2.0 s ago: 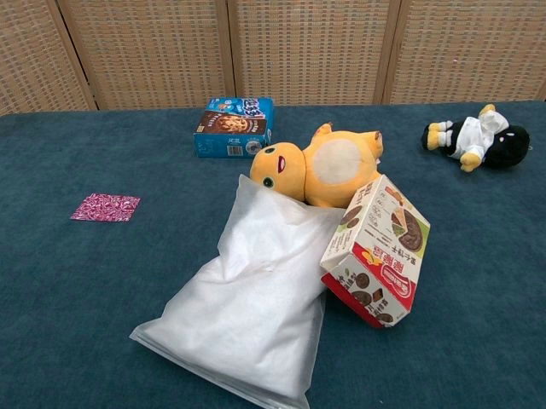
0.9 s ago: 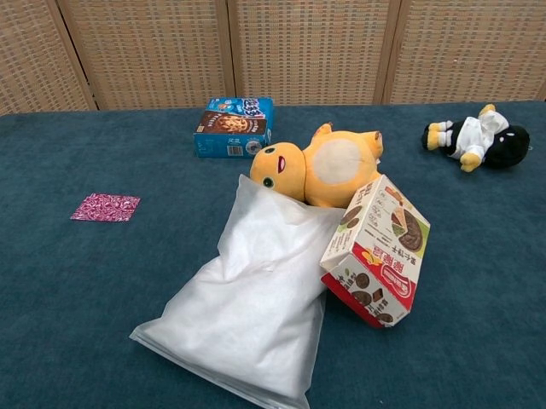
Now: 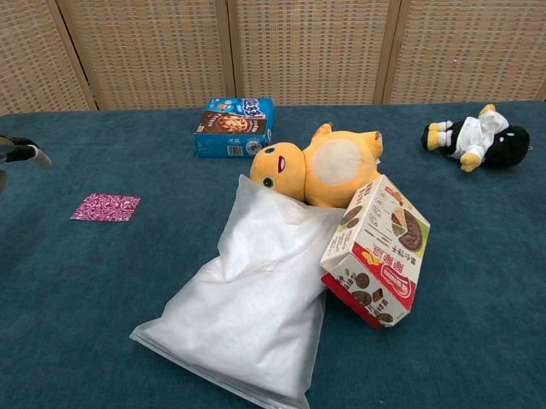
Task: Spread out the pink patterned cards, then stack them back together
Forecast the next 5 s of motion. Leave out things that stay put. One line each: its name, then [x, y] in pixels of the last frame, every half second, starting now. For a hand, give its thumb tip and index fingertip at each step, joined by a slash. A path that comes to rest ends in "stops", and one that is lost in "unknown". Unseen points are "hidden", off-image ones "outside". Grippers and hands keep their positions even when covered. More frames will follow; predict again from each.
pink patterned card: [104, 207] [104, 207] [104, 207] [104, 207] [103, 208] [77, 210] [43, 215] [30, 216] stops
five-fingered robot hand: [3, 174]/[49, 165] [43, 199]/[78, 187] [65, 210]/[96, 198] [84, 219]/[113, 203] [78, 224]/[106, 208] [33, 233]/[66, 214] [10, 238]/[30, 216] [15, 208]/[49, 187] [56, 212]/[90, 194] [66, 219]/[97, 203] [61, 229]/[92, 211]

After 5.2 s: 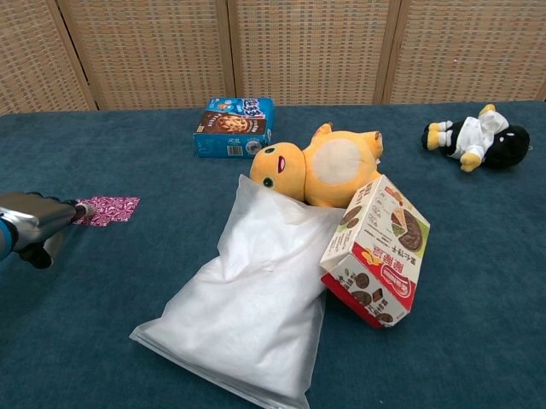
pink patterned card: [91, 212] [86, 222] [83, 230] [78, 240] stops
five-fingered robot hand: [59, 234]/[90, 214] [52, 245]/[88, 224] [42, 255]/[81, 233] [34, 265]/[79, 241] [33, 223]/[77, 187] [7, 189]/[38, 145] [0, 195]/[12, 144] [7, 209]/[20, 149] [36, 206]/[64, 149] [68, 193]/[91, 150] [80, 200]/[102, 162]

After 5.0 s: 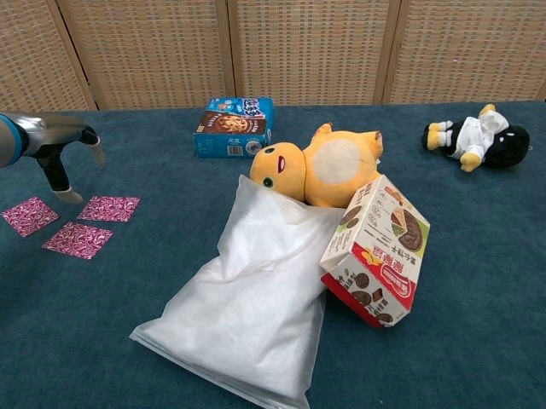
five-fingered robot hand: [80, 200]/[102, 162] [89, 205]/[111, 170] [91, 213]/[108, 182] [96, 217]/[111, 187] [101, 219]/[117, 190] [102, 221]/[119, 193] stops

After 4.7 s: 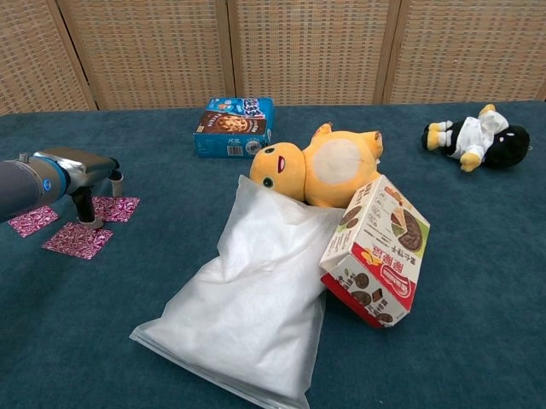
pink patterned card: [108, 209] [108, 209] [108, 209] [108, 209] [105, 208] [95, 199] [74, 184] [50, 184] [29, 184] [17, 192] [14, 202]
five-fingered robot hand: [101, 224]/[118, 197] [100, 223]/[117, 197] [100, 222]/[116, 197] [99, 222]/[115, 197] [95, 221]/[113, 196] [84, 211]/[101, 187] [59, 197]/[80, 173] [33, 196]/[60, 172] [10, 195]/[41, 172] [2, 202]/[30, 180] [0, 212]/[29, 191]

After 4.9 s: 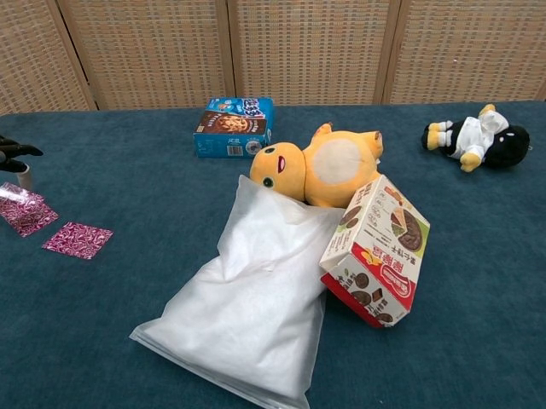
pink patterned card: [13, 201] [18, 205] [22, 208] [20, 209] [22, 213] stops
five-fingered robot hand: [0, 211]/[27, 190] [0, 215]/[33, 194] [2, 216]/[37, 197] [1, 218]/[34, 198] [0, 220]/[34, 194] [11, 216]/[49, 184] [40, 223]/[77, 188] [52, 239]/[87, 207] [51, 249]/[87, 215] [55, 252]/[89, 218] [57, 254]/[92, 221]

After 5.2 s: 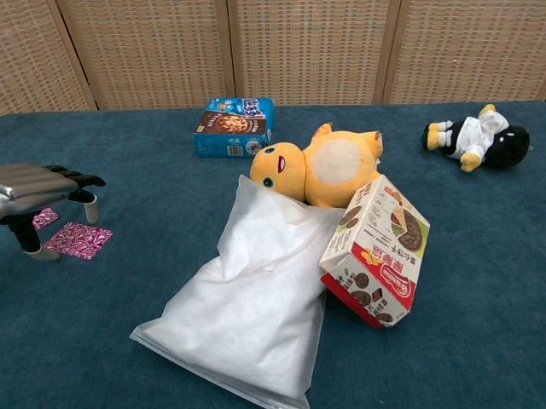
pink patterned card: [78, 240] [78, 240] [78, 241] [78, 241] [77, 241] [77, 237] [70, 206] [33, 182] [7, 186] [7, 192] [12, 206]
five-fingered robot hand: [58, 256]/[93, 222] [59, 257]/[94, 223] [59, 257]/[93, 225] [60, 256]/[92, 226] [59, 256]/[91, 227] [58, 250]/[90, 222] [50, 218]/[83, 192] [13, 194]/[46, 168] [1, 197]/[18, 172] [0, 203]/[21, 180] [0, 216]/[26, 193]

